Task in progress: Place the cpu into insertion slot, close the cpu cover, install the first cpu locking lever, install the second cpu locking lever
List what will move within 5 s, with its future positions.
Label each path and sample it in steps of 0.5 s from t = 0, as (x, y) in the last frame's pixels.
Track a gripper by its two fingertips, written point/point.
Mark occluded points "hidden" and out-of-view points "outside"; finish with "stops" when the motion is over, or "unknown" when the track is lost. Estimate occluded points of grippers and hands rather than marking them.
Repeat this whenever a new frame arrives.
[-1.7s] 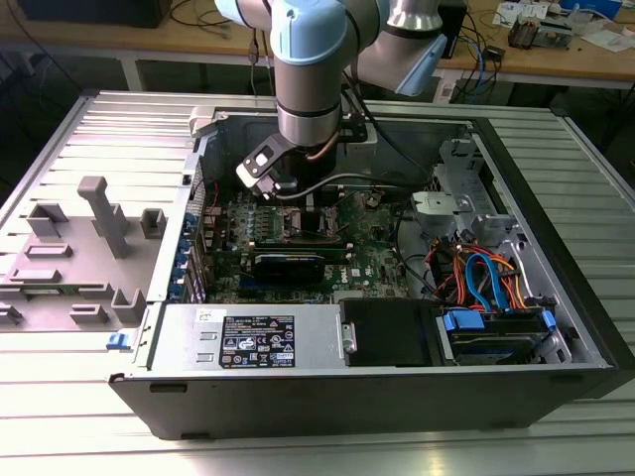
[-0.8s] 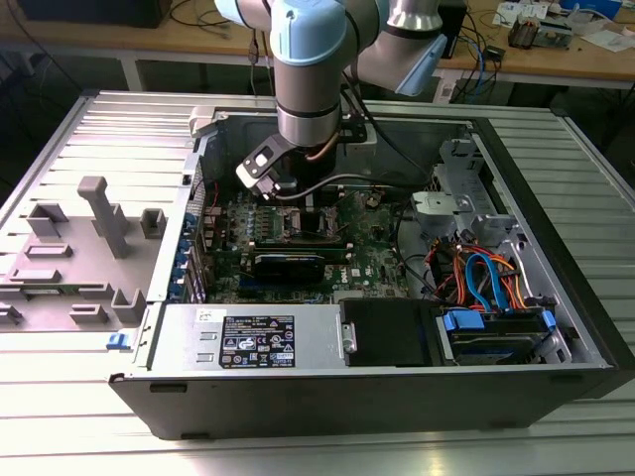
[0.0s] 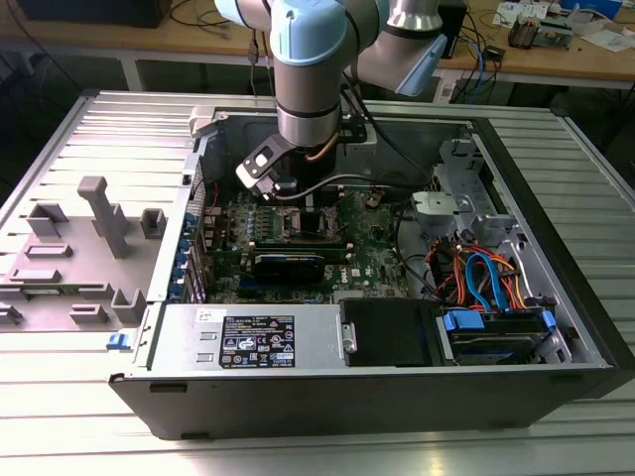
gripper: (309, 235)/(308, 214) (309, 236)/(308, 212) (309, 236)/(308, 212) (309, 234)/(308, 211) (309, 231)/(308, 207) (309, 224)/(308, 211) (309, 219)/(308, 217) stops

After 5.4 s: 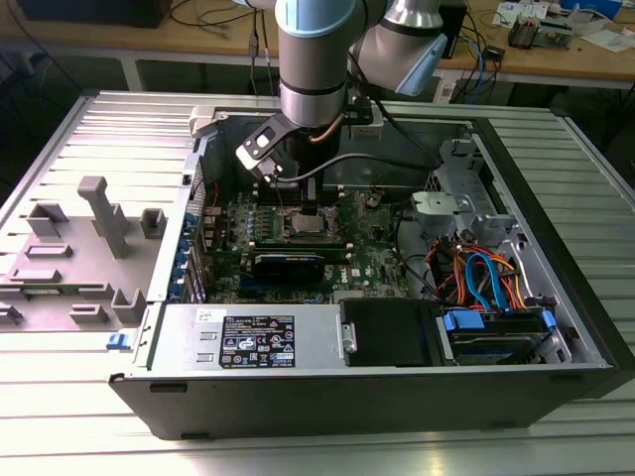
gripper: (309, 213)/(309, 213) (309, 211)/(309, 211) (310, 209)/(310, 209) (310, 209)/(310, 208) (310, 208)/(310, 207) (310, 206)/(310, 205) (310, 204)/(310, 203) (310, 202)/(310, 201) stops

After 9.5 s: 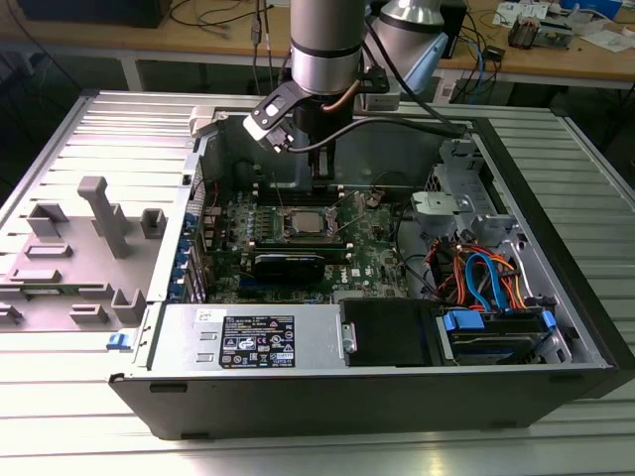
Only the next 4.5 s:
gripper: (319, 194)/(319, 194) (320, 194)/(320, 194) (322, 194)/(322, 194) (323, 194)/(323, 194) (324, 194)/(324, 194) (327, 194)/(327, 194) (331, 194)/(331, 194) (333, 194)/(333, 194) (336, 194)/(336, 194) (339, 194)/(339, 194)

